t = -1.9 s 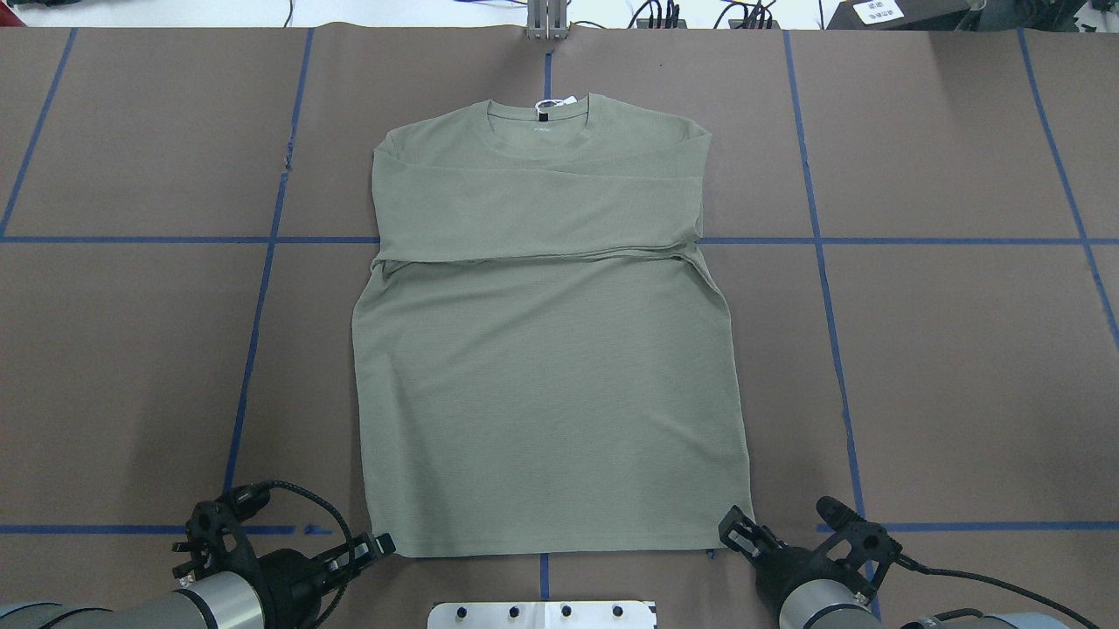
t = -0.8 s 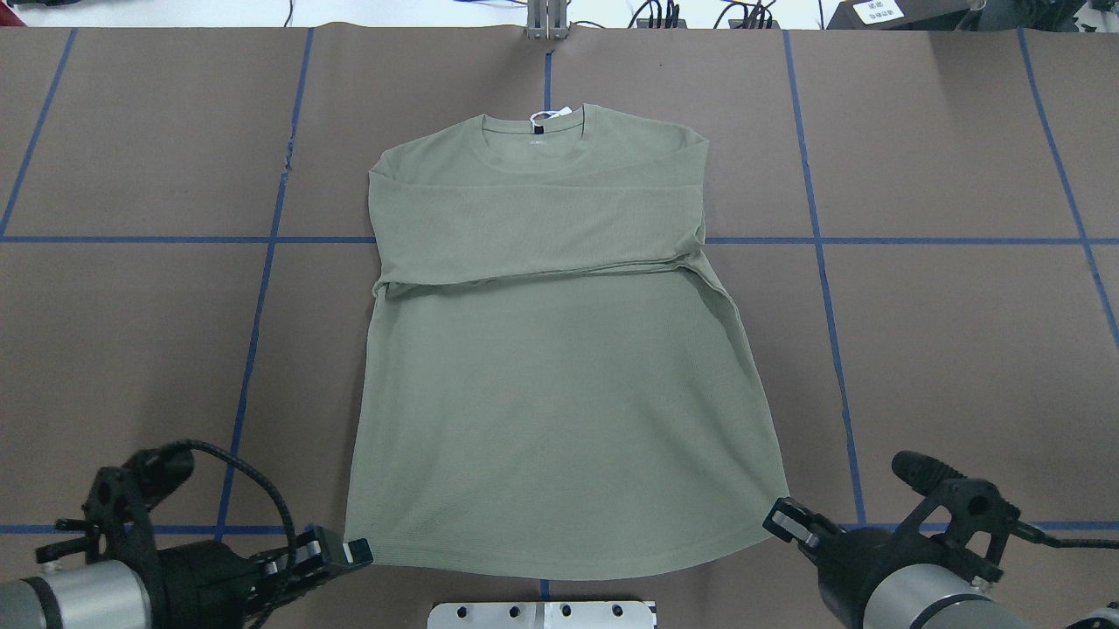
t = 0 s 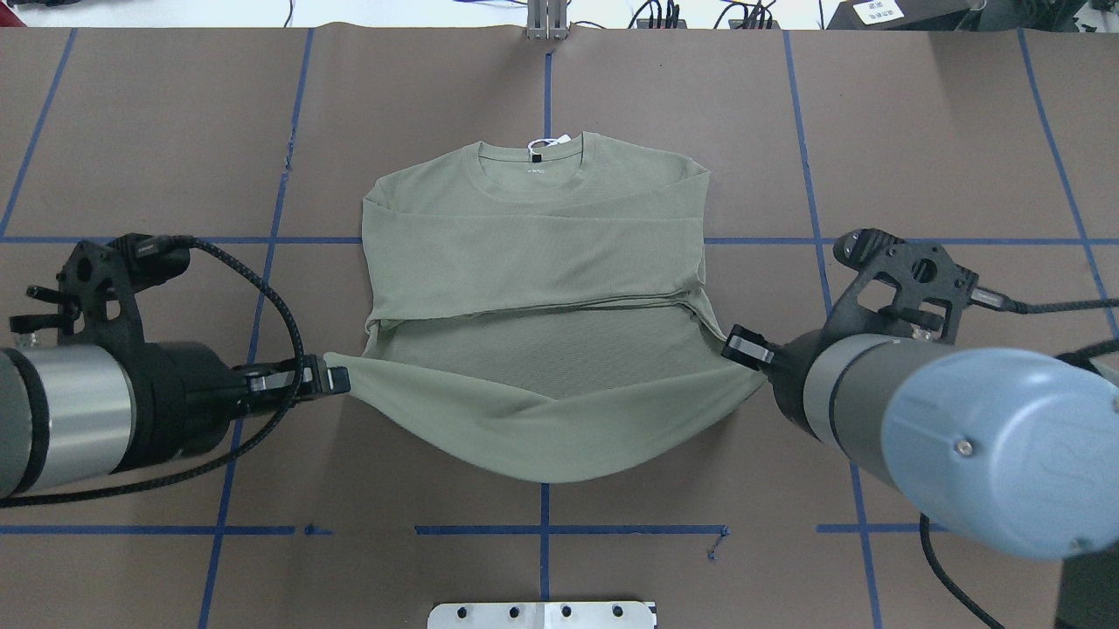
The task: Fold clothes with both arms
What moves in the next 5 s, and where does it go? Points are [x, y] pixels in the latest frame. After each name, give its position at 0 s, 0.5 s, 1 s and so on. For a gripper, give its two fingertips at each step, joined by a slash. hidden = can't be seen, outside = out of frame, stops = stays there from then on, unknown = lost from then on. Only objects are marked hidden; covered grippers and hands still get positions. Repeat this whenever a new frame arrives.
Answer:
olive green shirt: [544, 304] [543, 280] [542, 263] [542, 260] stops
robot's left gripper: [341, 380]/[344, 380] [336, 253]/[339, 253] [348, 195]/[350, 195] [369, 180]/[371, 180] [359, 159]/[361, 159] [363, 152]/[366, 152] [350, 154]/[390, 157] [315, 219]/[373, 221] [331, 301]/[374, 292] [350, 336]/[389, 326] [359, 347]/[393, 339]
robot's right gripper: [765, 361]/[768, 363] [735, 274]/[738, 275] [728, 196]/[730, 197] [704, 148]/[707, 149] [706, 136]/[708, 137] [708, 140]/[712, 142] [680, 136]/[718, 148] [675, 139]/[738, 154] stops

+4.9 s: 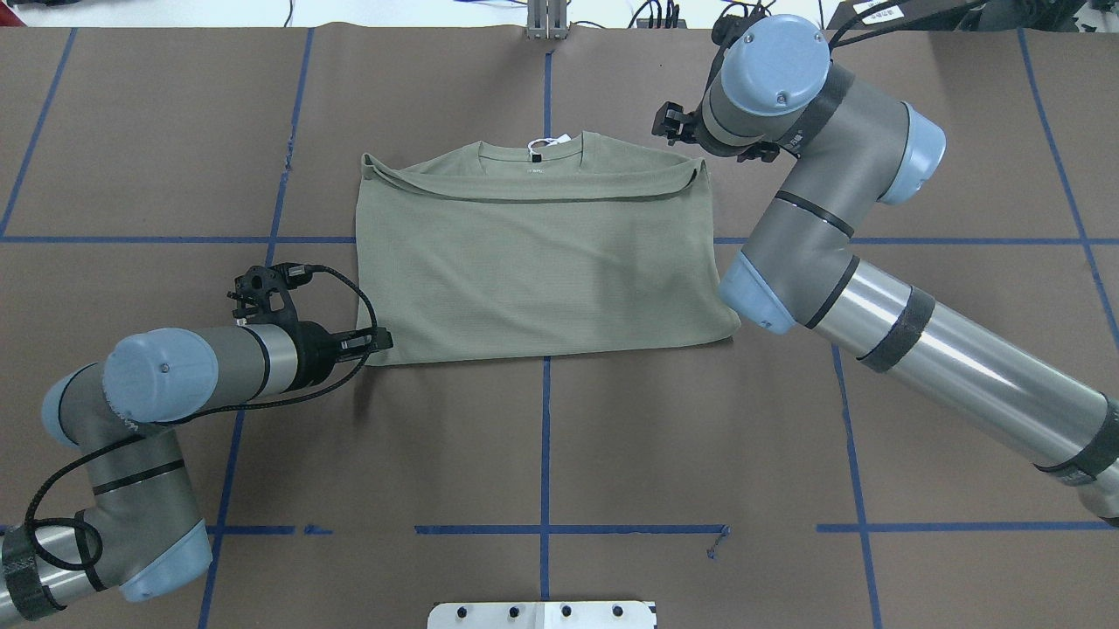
olive green shirt: [540, 253] [540, 253] [496, 243] [419, 222] [405, 208] [393, 196] stops
robot's left gripper: [358, 347]/[393, 338] [374, 340]/[375, 340] [303, 274]/[305, 274] [235, 142]/[237, 142] [254, 73]/[255, 73] [215, 51]/[260, 64] [188, 60]/[246, 77] [190, 64]/[248, 80] stops
robot's right gripper: [674, 140]/[737, 155] [674, 140]/[736, 155] [674, 140]/[737, 156] [670, 142]/[733, 158] [657, 148]/[720, 164] [603, 161]/[664, 185] [516, 179]/[563, 213] [516, 223]/[546, 246] [518, 244]/[547, 265] [526, 253]/[546, 267] [534, 259]/[535, 260]

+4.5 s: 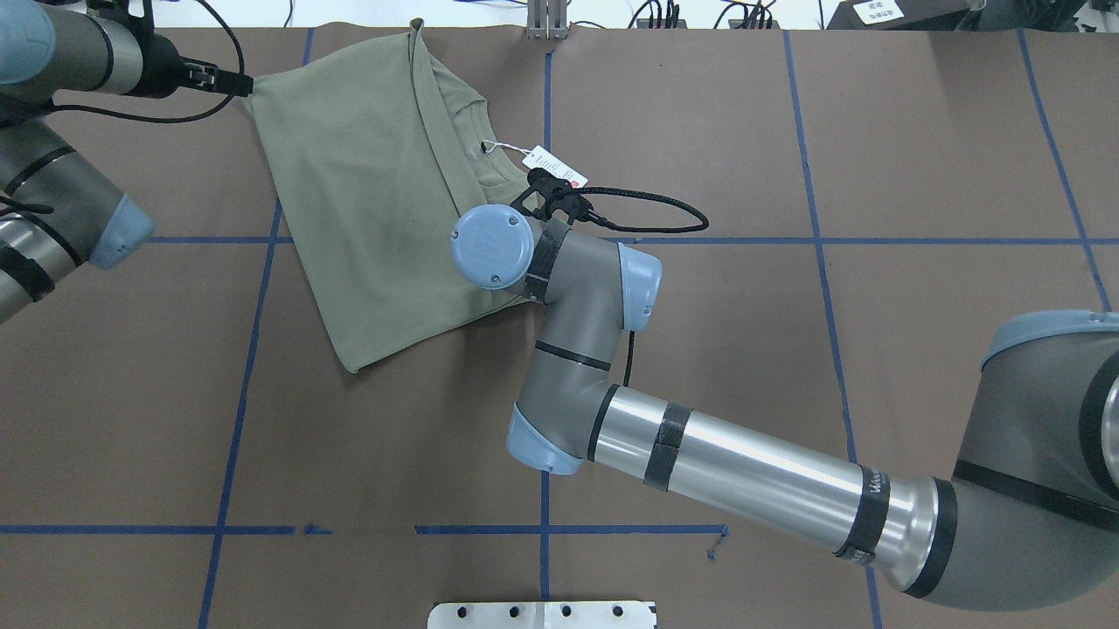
olive green shirt: [393, 196] [393, 196] [433, 240] [477, 289] [514, 330] stops
robot's left gripper: [193, 70]/[251, 86] [194, 70]/[251, 86] [195, 69]/[252, 85] [195, 69]/[253, 85] [196, 67]/[254, 83] [198, 66]/[256, 81] [200, 67]/[258, 81] [206, 73]/[264, 88] [217, 84]/[274, 97] stops
robot's right gripper: [526, 253]/[545, 267] [534, 260]/[535, 260] [575, 292]/[576, 292] [622, 408]/[623, 409] [625, 449]/[629, 451] [593, 398]/[656, 403] [555, 347]/[621, 342] [545, 334]/[601, 323] [556, 335]/[598, 324] [564, 334]/[592, 326] [571, 333]/[588, 328]

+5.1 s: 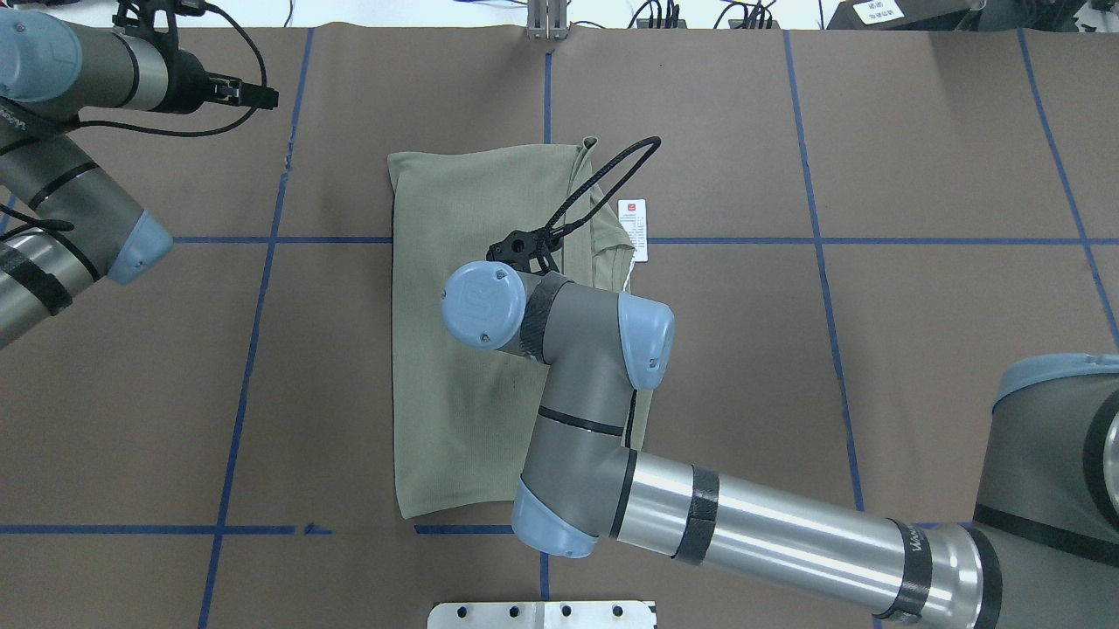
robot's left gripper: [220, 87]/[276, 100] [221, 86]/[277, 99] [221, 86]/[277, 99] [221, 93]/[276, 106] [222, 94]/[277, 107] [226, 102]/[280, 116] [226, 104]/[281, 118] [230, 104]/[284, 115] [251, 181]/[302, 184] [270, 317]/[321, 306] [332, 439]/[376, 408]
robot's right gripper: [573, 332]/[585, 329] [591, 330]/[592, 330] [645, 332]/[648, 331] [606, 330]/[659, 315] [572, 385]/[639, 376] [604, 418]/[670, 409] [662, 421]/[728, 409] [667, 397]/[738, 383] [640, 378]/[714, 373] [674, 363]/[738, 385] [677, 359]/[735, 392]

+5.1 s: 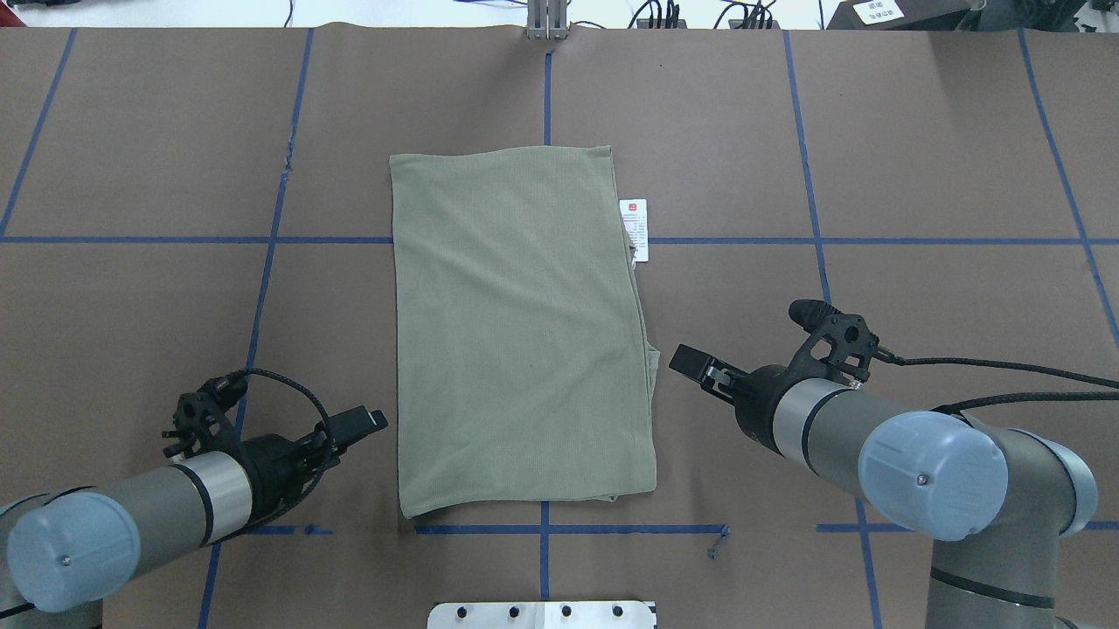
robot's left gripper: [340, 451]/[385, 417] [387, 506]/[433, 468] [393, 513]/[436, 478] [399, 514]/[441, 480] [408, 510]/[443, 482] [428, 492]/[430, 491] stops
robot's right gripper: [677, 359]/[735, 392] [675, 363]/[733, 395] [674, 365]/[732, 397] [673, 366]/[731, 398] [672, 369]/[730, 400] [667, 377]/[723, 409] [631, 433]/[679, 470] [613, 466]/[660, 503] [604, 466]/[650, 501] [600, 462]/[642, 495] [592, 455]/[633, 489]

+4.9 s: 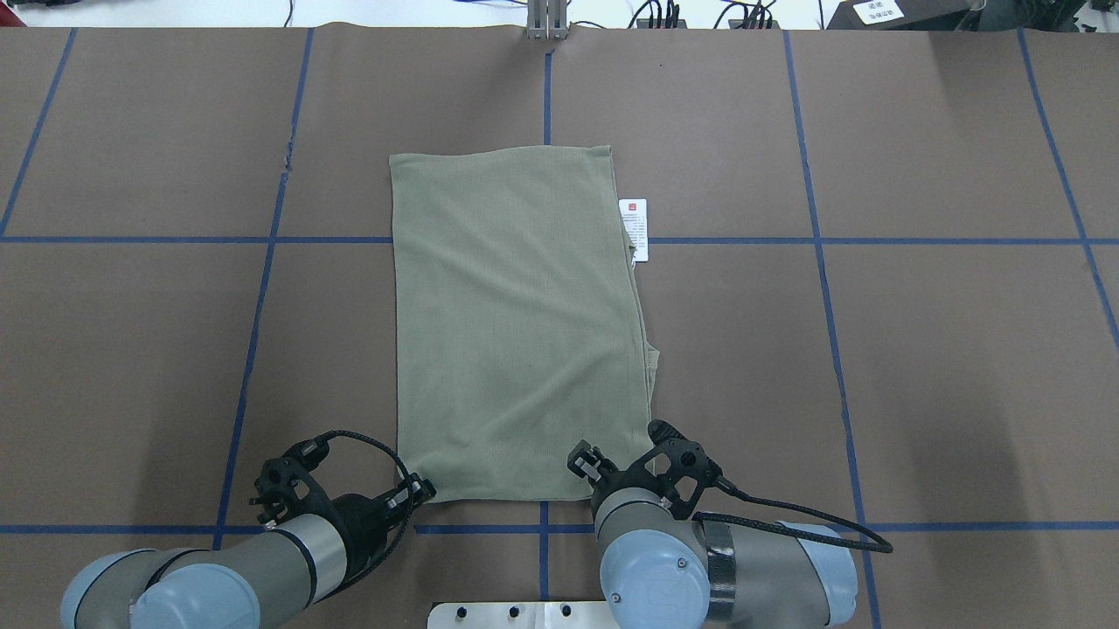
olive green shirt: [518, 332] [518, 332] [520, 350] [522, 370] [518, 391] [515, 389] [514, 377] [513, 369] [512, 362] [511, 355] [509, 353]
robot's left gripper: [429, 488]/[431, 486] [429, 488]/[431, 486] [431, 488]/[433, 486] [433, 495]/[436, 493] [398, 511]/[401, 509] [435, 429]/[438, 428] [421, 345]/[424, 344] [423, 315]/[426, 314] [410, 294]/[412, 293] [393, 298]/[427, 289] [369, 283]/[434, 277]
robot's right gripper: [593, 455]/[634, 490] [604, 459]/[619, 472] [609, 459]/[613, 462] [620, 454]/[625, 458] [654, 478]/[659, 482] [607, 389]/[612, 393] [595, 328]/[599, 332] [575, 289]/[578, 293] [581, 271]/[585, 274] [564, 260]/[586, 273] [533, 270]/[595, 298]

